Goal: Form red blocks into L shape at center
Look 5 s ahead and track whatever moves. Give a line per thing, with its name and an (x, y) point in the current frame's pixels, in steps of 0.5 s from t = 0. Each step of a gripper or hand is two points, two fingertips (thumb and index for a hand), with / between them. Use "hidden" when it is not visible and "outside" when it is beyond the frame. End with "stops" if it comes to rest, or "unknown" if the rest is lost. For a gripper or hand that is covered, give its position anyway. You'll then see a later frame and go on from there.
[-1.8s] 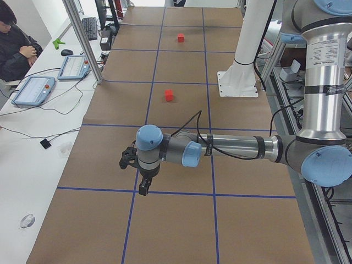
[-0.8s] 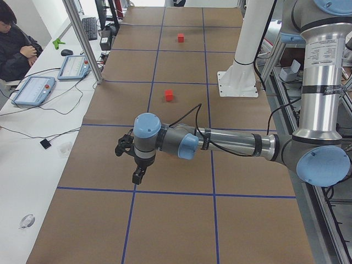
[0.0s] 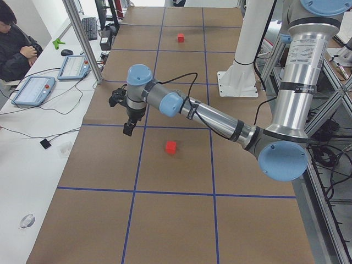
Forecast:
hand on the right: (30, 59)/(30, 65) (26, 41)/(25, 42) (22, 25)/(20, 20) (23, 21)/(22, 16) (24, 18)/(24, 12) (25, 16)/(24, 10) stops
robot's left gripper: (130, 134)/(139, 120) (146, 108)/(148, 94) (164, 98)/(163, 88) (171, 92)/(169, 84) (171, 93)/(169, 85) (169, 96)/(167, 87) (167, 98)/(166, 89) (167, 97)/(166, 90) (167, 92)/(167, 89) (166, 90)/(166, 89) (166, 93)/(165, 86)

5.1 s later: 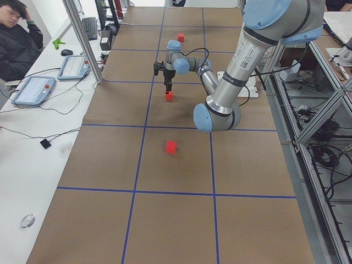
red cube: (169, 95) (169, 95) (169, 95) (165, 86) (161, 79) (156, 76) (157, 78) stops
robot's left gripper: (167, 94)/(166, 86) (168, 99)/(167, 90) (169, 98)/(168, 92) (166, 92)/(166, 87) (160, 81)/(159, 76) (156, 79)/(156, 75) (156, 81)/(157, 76) stops

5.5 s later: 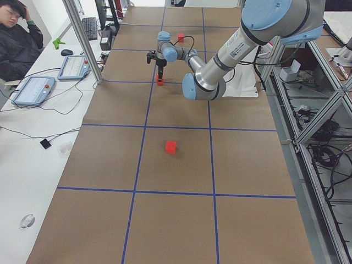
red cube: (180, 38) (180, 38) (180, 38) (180, 38) (180, 38) (180, 38) (180, 38) (180, 38) (179, 38) (178, 45) (176, 51)
robot's left gripper: (160, 82)/(160, 75) (157, 79)/(157, 71) (150, 72)/(150, 64) (146, 71)/(146, 63) (144, 71)/(144, 63) (143, 73)/(143, 64) (143, 74)/(143, 65) (143, 74)/(143, 66) (144, 76)/(144, 67) (143, 98)/(146, 88) (141, 124)/(146, 113)
robot's right gripper: (173, 5)/(173, 1) (170, 5)/(170, 1) (172, 10)/(172, 7) (178, 19)/(175, 15) (181, 29)/(179, 25) (182, 36)/(180, 31) (183, 38)/(180, 33) (183, 40)/(181, 36) (181, 40)/(179, 37) (175, 39)/(173, 36) (176, 51)/(175, 47)

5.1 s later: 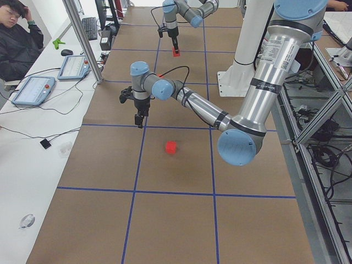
red cube: (176, 52) (177, 63) (176, 67) (174, 71) (171, 75) (170, 77) (168, 77) (166, 78) stops
robot's left gripper: (141, 128)/(146, 117) (142, 140)/(149, 129) (142, 140)/(149, 129) (142, 140)/(149, 128) (142, 140)/(149, 128) (142, 139)/(149, 127) (142, 138)/(148, 126) stops
robot's right gripper: (177, 54)/(176, 51) (179, 65)/(178, 61) (178, 75)/(177, 71) (174, 79)/(174, 75) (172, 79)/(172, 74) (170, 78)/(170, 73) (168, 79)/(168, 75) stops

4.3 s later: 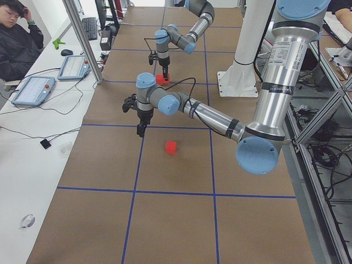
hand on the right: (24, 14)/(24, 8) (20, 14)/(20, 9) (16, 14)/(16, 9) (12, 13)/(11, 9) (11, 13)/(10, 8) (9, 13)/(9, 8) (10, 13)/(9, 9) (10, 14)/(9, 10) stops
robot's left gripper: (142, 136)/(148, 125) (142, 136)/(148, 124) (141, 136)/(148, 124) (141, 135)/(147, 124) (141, 135)/(147, 124) (141, 135)/(147, 124) (146, 138)/(151, 125) (156, 141)/(159, 128) (163, 145)/(166, 133) (165, 149)/(168, 136) (167, 150)/(170, 138)
robot's right gripper: (167, 81)/(167, 76) (166, 81)/(166, 76) (166, 81)/(166, 76) (166, 81)/(166, 76) (165, 81)/(166, 75) (163, 79)/(163, 71) (155, 68)/(156, 62) (153, 61)/(155, 54) stops

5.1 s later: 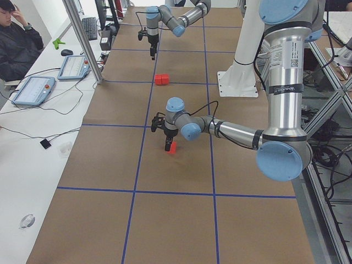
red cube: (171, 147) (171, 147) (171, 147) (171, 146) (171, 146) (171, 145) (171, 144) (171, 144) (170, 142) (168, 133) (165, 120)
robot's left gripper: (167, 151)/(170, 138) (168, 152)/(171, 140) (169, 152)/(172, 141) (170, 150)/(172, 142) (169, 150)/(171, 143) (169, 150)/(171, 141) (168, 149)/(170, 141) (167, 148)/(169, 139) (166, 146)/(168, 138) (165, 140)/(166, 133) (160, 117)/(161, 111)

